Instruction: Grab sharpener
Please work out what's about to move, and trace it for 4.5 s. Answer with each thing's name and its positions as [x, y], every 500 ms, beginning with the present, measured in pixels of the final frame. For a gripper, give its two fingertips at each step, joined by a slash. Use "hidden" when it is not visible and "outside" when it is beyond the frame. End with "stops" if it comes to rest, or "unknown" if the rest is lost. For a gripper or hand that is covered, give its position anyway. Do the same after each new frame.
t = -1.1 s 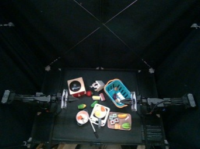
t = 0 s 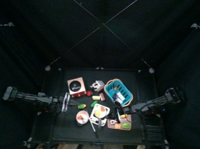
small pot with toy food: [82, 118] [82, 118] [82, 118] [82, 118] [82, 118] [82, 118] [82, 118] [82, 118] [78, 118] [77, 118]
robot's right gripper: [107, 118]/[107, 118] [98, 129]/[98, 129] [95, 134]/[95, 134] [96, 135]/[97, 135] [95, 132]/[95, 132] [93, 137]/[96, 133] [94, 136]/[98, 132] [93, 136]/[97, 131] [95, 135]/[97, 132] [95, 133]/[97, 130]

